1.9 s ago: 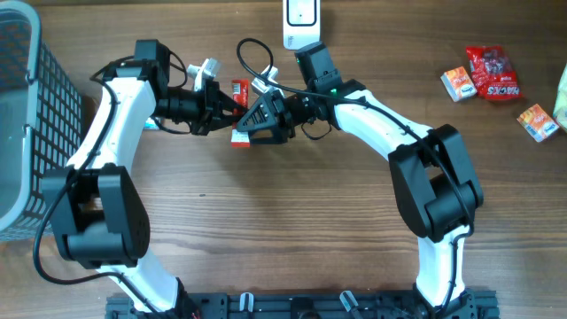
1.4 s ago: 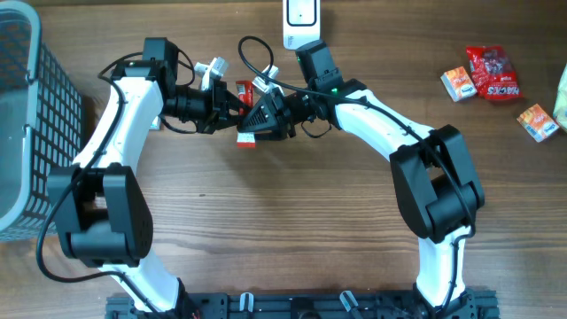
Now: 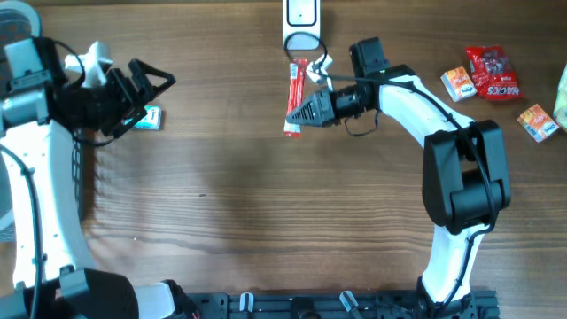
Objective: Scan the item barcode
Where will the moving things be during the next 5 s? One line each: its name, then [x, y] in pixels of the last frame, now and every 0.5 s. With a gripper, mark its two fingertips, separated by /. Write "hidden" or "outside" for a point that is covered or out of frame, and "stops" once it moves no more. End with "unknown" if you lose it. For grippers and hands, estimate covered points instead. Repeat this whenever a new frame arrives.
red stick sachet: [295, 97] [288, 96] [314, 83] hidden hidden [315, 15] [315, 18] [330, 24] [343, 26] [337, 23] [340, 20]
robot's left gripper: [148, 110]/[173, 82] [133, 117]/[162, 88] stops
robot's right gripper: [288, 120]/[288, 120] [283, 125]/[283, 124] [310, 105]/[311, 105] [365, 62]/[366, 62] [357, 14]/[358, 13] [331, 16]/[332, 15] [333, 14]/[333, 13] [347, 23]/[347, 22] [366, 25]/[366, 24] [354, 24]/[354, 24] [364, 25]/[364, 25]

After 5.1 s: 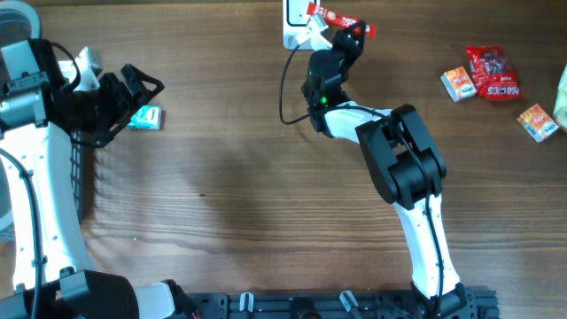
red stick sachet: [341, 19] [309, 24] [326, 8] [338, 1] hidden hidden hidden [488, 37] [529, 83] [537, 92] [537, 92]
red Hacks candy bag: [493, 73] [493, 73] [493, 73] [493, 73] [493, 73] [493, 73] [493, 73] [492, 71] [487, 63] [486, 59] [485, 58]
robot's right gripper: [359, 23]/[360, 23] [325, 21]/[325, 20] outside [350, 6]/[350, 5] outside outside outside [506, 75]/[507, 75] [504, 88]/[544, 95] [530, 27]/outside [445, 46]/[482, 63]

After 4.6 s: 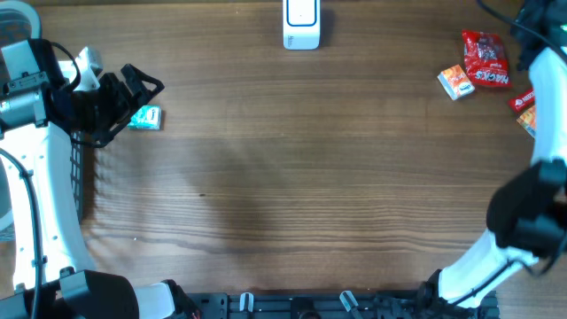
teal tissue pack: [144, 117] [144, 117] [144, 117] [144, 117] [144, 117] [145, 117] [147, 116] [162, 116] [226, 123] [298, 136] [299, 136]
robot's left gripper: [131, 118]/[161, 89] [131, 118]/[161, 89] [131, 118]/[161, 89] [158, 117]/[196, 97] [126, 116]/[167, 92] [129, 113]/[168, 97] [129, 112]/[167, 100] [145, 115]/[180, 101] [227, 117]/[255, 109] [276, 113]/[310, 114] [149, 80]/[201, 67]
robot's right gripper: [542, 16]/outside [429, 53]/[462, 71] [410, 55]/[438, 77] [432, 38]/[461, 68] [435, 38]/[464, 69] [435, 38]/[464, 69] [435, 38]/[464, 69] [435, 38]/[464, 69] [435, 38]/[464, 69] [435, 38]/[464, 69] [438, 32]/[464, 65]

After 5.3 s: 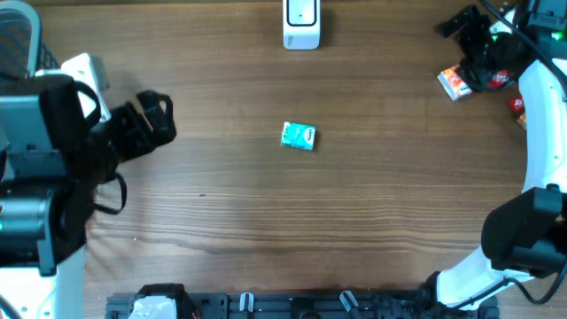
teal tissue pack: [299, 136] [299, 136] [299, 136] [298, 137] [297, 139] [296, 141] [296, 141] [295, 142] [296, 138] [310, 105] [320, 73]
robot's right gripper: [433, 27]/[453, 65] [321, 79]/[360, 78] [304, 98]/[334, 82] [296, 124]/[310, 115] [296, 135]/[309, 129] [295, 142]/[311, 137] [285, 130]/[305, 121] [293, 137]/[302, 134] [298, 141]/[299, 141] [323, 98]/[323, 99] [327, 70]/[326, 71]

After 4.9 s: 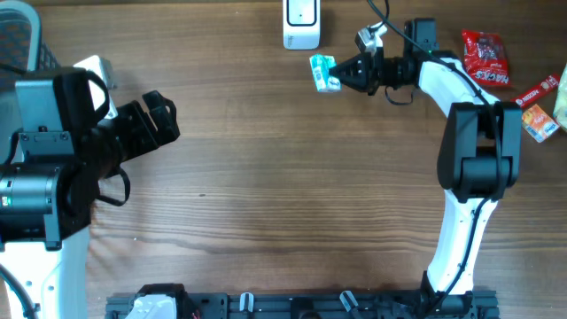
teal tissue pack: [325, 73] [298, 75] [298, 72] [298, 72] [298, 57] [305, 38] [342, 79] hidden hidden hidden [360, 19]
robot's right gripper: [330, 73]/[330, 74] [304, 76]/[304, 77] [304, 73]/[303, 74] [303, 73]/[303, 74] [304, 70]/[303, 71] [309, 34]/[309, 35] [346, 89]/[347, 90] [356, 62]/[358, 62] outside [316, 5]/[318, 4] outside

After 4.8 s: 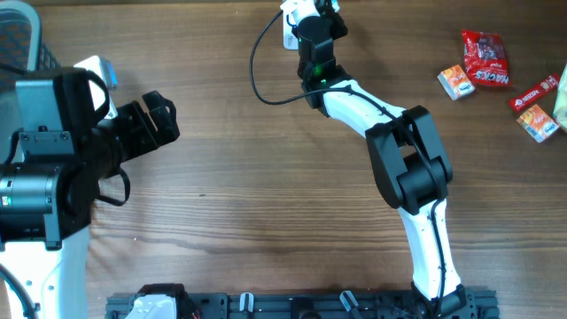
teal tissue pack: [325, 4] [413, 43] [500, 83] hidden [519, 95] stops
robot's right gripper: outside outside [518, 68]/[526, 66] [498, 57]/[542, 63] [450, 18]/[497, 26] [416, 111]/[454, 124] [417, 105]/[456, 116] [417, 106]/[457, 116] [376, 152]/[419, 124] [364, 175]/[405, 145] [372, 179]/[418, 153]

